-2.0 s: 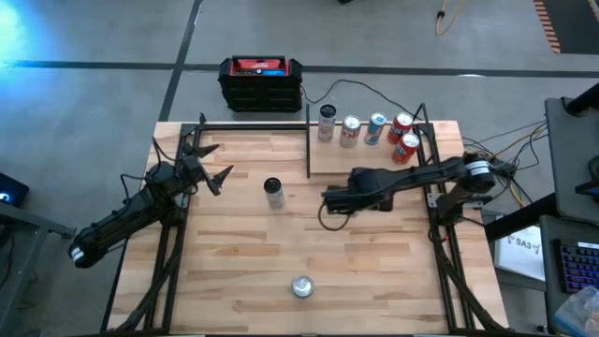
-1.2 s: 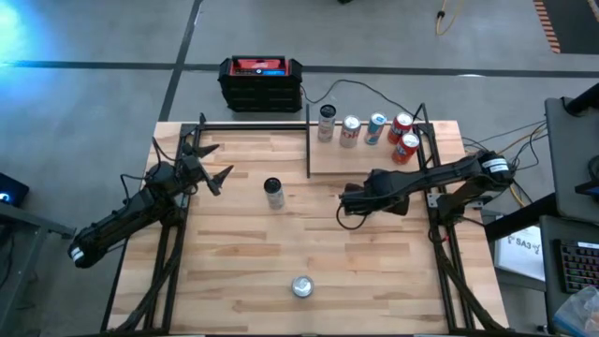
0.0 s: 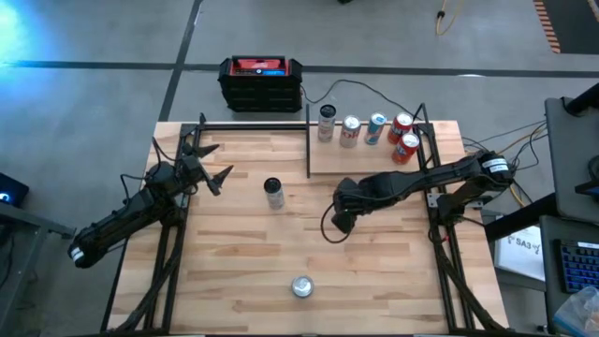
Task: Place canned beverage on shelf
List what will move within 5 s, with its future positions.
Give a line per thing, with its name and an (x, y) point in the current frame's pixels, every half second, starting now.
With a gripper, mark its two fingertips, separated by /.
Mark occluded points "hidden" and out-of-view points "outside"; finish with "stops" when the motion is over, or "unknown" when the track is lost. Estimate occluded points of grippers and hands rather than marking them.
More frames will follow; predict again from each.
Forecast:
robot's right gripper: (341, 211)/(351, 201) (341, 214)/(350, 202) (339, 216)/(348, 204) (338, 216)/(347, 204) (337, 215)/(346, 203) (337, 216)/(345, 203) (338, 223)/(341, 208) (338, 224)/(340, 209) (335, 223)/(343, 202) (338, 212)/(360, 206) (333, 208)/(354, 221)

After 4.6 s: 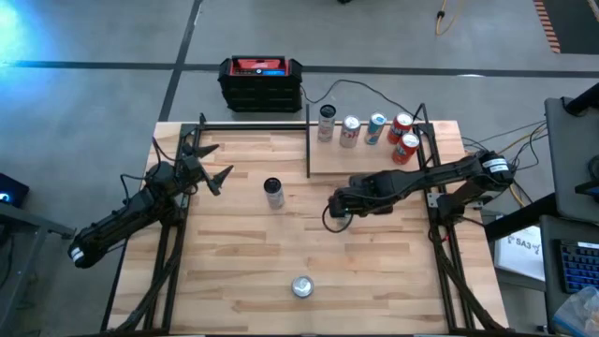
slim blue and silver can: (343, 216) hidden (343, 215) (343, 215) (343, 215) (342, 213) hidden hidden (344, 183) (341, 188) (336, 195)
robot's right gripper: (337, 211)/(361, 209) (332, 208)/(353, 222) (328, 206)/(347, 220) (330, 205)/(349, 219) (330, 202)/(348, 218) (336, 208)/(346, 217) (338, 201)/(350, 209) (345, 183)/(356, 191) (340, 169)/(352, 177) (333, 185)/(346, 191) (327, 193)/(340, 198)

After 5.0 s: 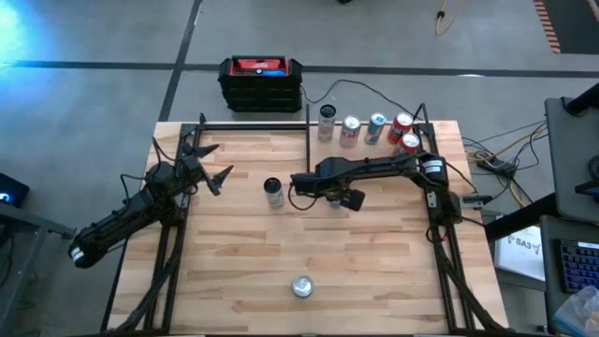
slim blue and silver can: (336, 195) (333, 197) (327, 197) hidden (325, 198) (325, 197) (328, 196) (332, 194) (343, 186) (357, 174) (373, 161)
robot's right gripper: (327, 193)/(340, 198) (324, 191)/(338, 196) (317, 190)/(332, 196) (317, 194)/(333, 198) (318, 194)/(335, 195) (319, 195)/(335, 195) (320, 193)/(335, 194) (325, 191)/(337, 193) (329, 189)/(342, 191) (344, 175)/(356, 178) (367, 158)/(379, 161)

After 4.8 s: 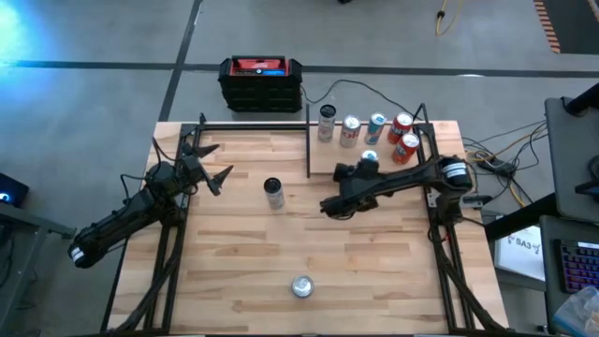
slim blue and silver can: (366, 167) (376, 160) (377, 161) (376, 160) (376, 159) (376, 157) stops
robot's right gripper: (359, 165)/(371, 168) (370, 156)/(382, 159) (370, 156)/(382, 159) (369, 156)/(381, 160) stops

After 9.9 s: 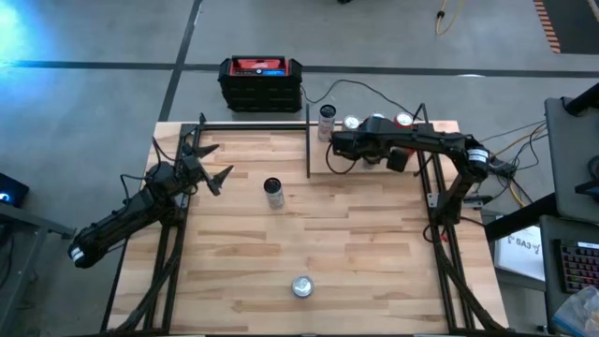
robot's right gripper: (364, 153)/(386, 160) (366, 148)/(385, 155) (366, 146)/(384, 155) (365, 143)/(383, 152) (368, 138)/(386, 148) (368, 140)/(385, 149) (369, 141)/(381, 148) (369, 141)/(382, 147) (367, 141)/(380, 145) (367, 141)/(381, 143) (361, 140)/(375, 142)

